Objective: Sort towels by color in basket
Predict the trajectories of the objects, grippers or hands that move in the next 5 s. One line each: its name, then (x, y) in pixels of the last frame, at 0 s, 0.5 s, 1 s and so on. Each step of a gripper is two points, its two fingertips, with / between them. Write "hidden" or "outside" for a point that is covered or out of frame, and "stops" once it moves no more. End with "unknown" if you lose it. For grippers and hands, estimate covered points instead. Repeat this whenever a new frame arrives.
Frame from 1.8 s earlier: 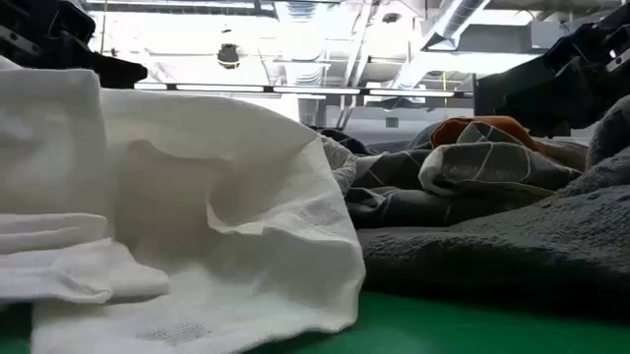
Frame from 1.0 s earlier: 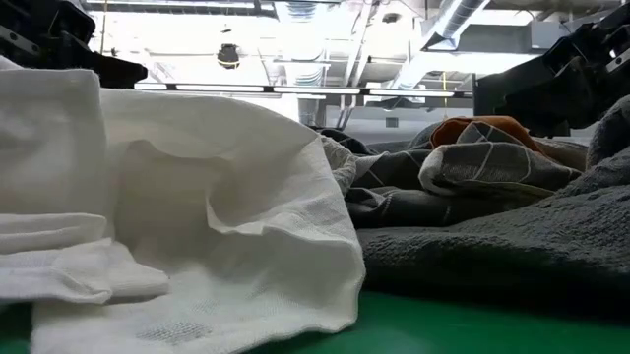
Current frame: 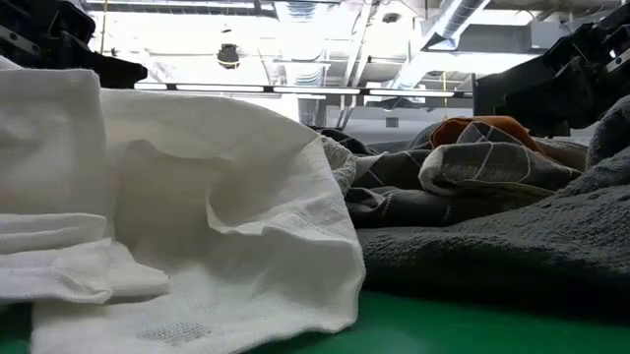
robot's left gripper: (139, 91)/(139, 91) (139, 91)/(139, 91) (139, 91)/(139, 91) (139, 91)/(139, 91) (139, 91)/(139, 91) (139, 91)/(139, 91) (153, 52)/(153, 52) (152, 26)/(152, 26) (165, 50)/(165, 50) (178, 33)/(178, 33) (191, 28)/(193, 18)
robot's right gripper: (503, 124)/(493, 134) (503, 124)/(493, 134) (503, 124)/(493, 134) (503, 124)/(493, 134) (503, 124)/(493, 134) (503, 124)/(493, 134) (495, 60)/(486, 74) outside outside/(503, 17) (436, 66)/(439, 79) (387, 129)/(392, 144)

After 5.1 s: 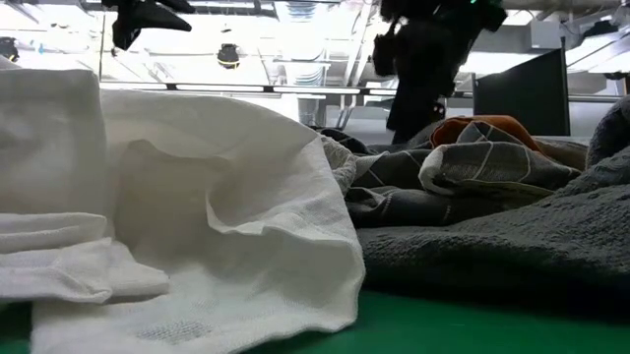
dark gray towel: (394, 150) (398, 148) (399, 98) (463, 61) (512, 51) (519, 74) (497, 86) (505, 109) (521, 134) (527, 146) (527, 148)
robot's left gripper: (193, 27)/(196, 13) (194, 26)/(197, 7) outside stops
robot's right gripper: (384, 145)/(390, 162) (387, 188)/(388, 189) (385, 39)/(385, 39) outside outside (495, 23)/(496, 23) (462, 24)/(463, 25) (501, 93)/(502, 93) (504, 156)/(504, 156) (516, 169)/(519, 168) (504, 135)/(520, 132)

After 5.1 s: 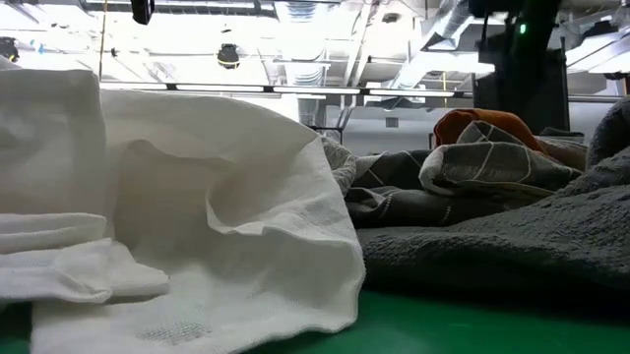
robot's left gripper: outside outside outside outside outside outside outside (232, 32)/(236, 11) (238, 47)/(242, 25) (207, 49)/(203, 24) (180, 52)/(179, 26)
robot's right gripper: (499, 118)/(515, 117) (472, 113)/(470, 108) (479, 147)/(477, 144) (492, 148)/(492, 148) (485, 190)/(485, 190) (483, 188)/(491, 187) (478, 141)/(494, 142) (476, 98)/(495, 109) (436, 47)/(449, 63) (411, 41)/(419, 60) (436, 101)/(432, 117)

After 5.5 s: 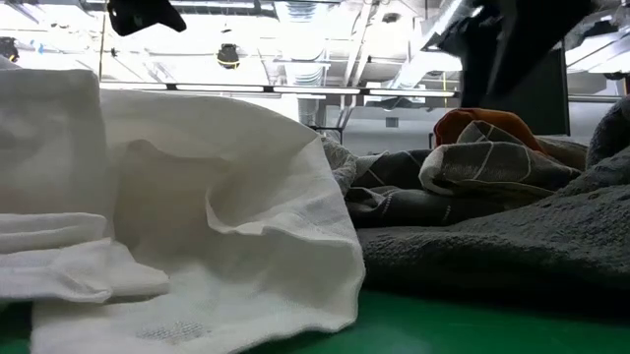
orange towel: (487, 140) (488, 124) (438, 46) (396, 20) (439, 57) (482, 93) (512, 120) (510, 136) (496, 145) stops
robot's left gripper: (182, 27)/(182, 2) (182, 29)/(182, 4) (199, 27)/(202, 6) (210, 16)/outside (210, 16)/outside (209, 11)/outside (208, 2)/outside stops
robot's right gripper: (492, 123)/(463, 132) (460, 102)/(459, 103) outside outside outside (493, 55)/(494, 55) (528, 99)/(529, 99) (529, 149)/(530, 147) (511, 175)/(517, 171) (498, 172)/(515, 170) (467, 117)/(482, 117)

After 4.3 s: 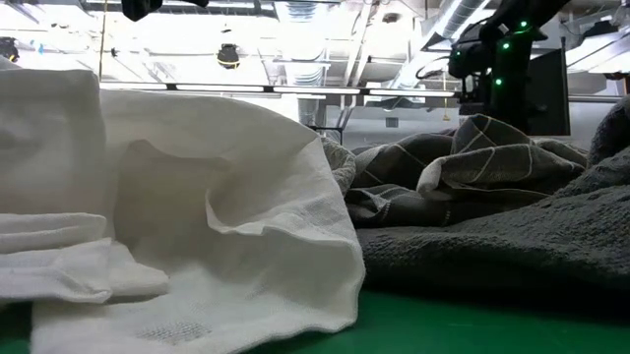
robot's right gripper: (486, 170)/(502, 169) (498, 144)/(514, 140) (442, 127)/(451, 127) (452, 153)/(453, 152) (489, 138)/(489, 138) (496, 184)/(496, 184) (505, 187)/(507, 184) (499, 197)/(501, 187) (505, 220)/(503, 210) (500, 185)/(501, 174) (480, 133)/(488, 125)

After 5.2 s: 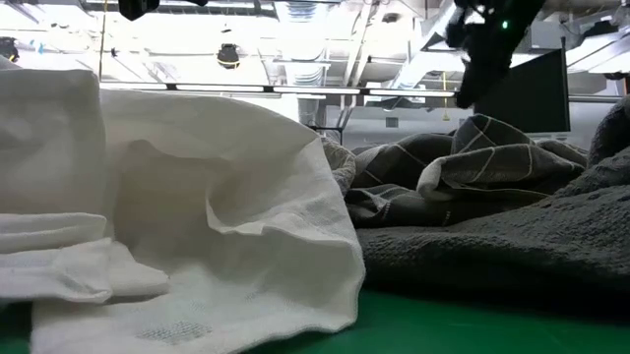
light gray towel: (310, 169) (310, 169) (310, 169) (298, 165) (268, 74) (217, 22) (194, 20) (165, 81) hidden hidden hidden
white woven towel: (207, 221) (207, 221) (207, 221) (207, 220) (241, 191) (246, 202) stops
robot's left gripper: (206, 1)/outside outside (231, 117)/(224, 98) (249, 135)/(249, 135) (256, 1)/(256, 1) outside outside (185, 32)/(185, 32) (181, 90)/(181, 90) (149, 116)/(151, 116) (181, 93)/(194, 88)
robot's right gripper: (454, 116)/(460, 119) (446, 74)/(449, 87) (452, 46)/(454, 67) (456, 39)/(458, 56) (453, 45)/(455, 56) (450, 44)/(453, 55) (439, 54)/(443, 64) (395, 34)/(399, 47) (388, 19)/(393, 34) stops

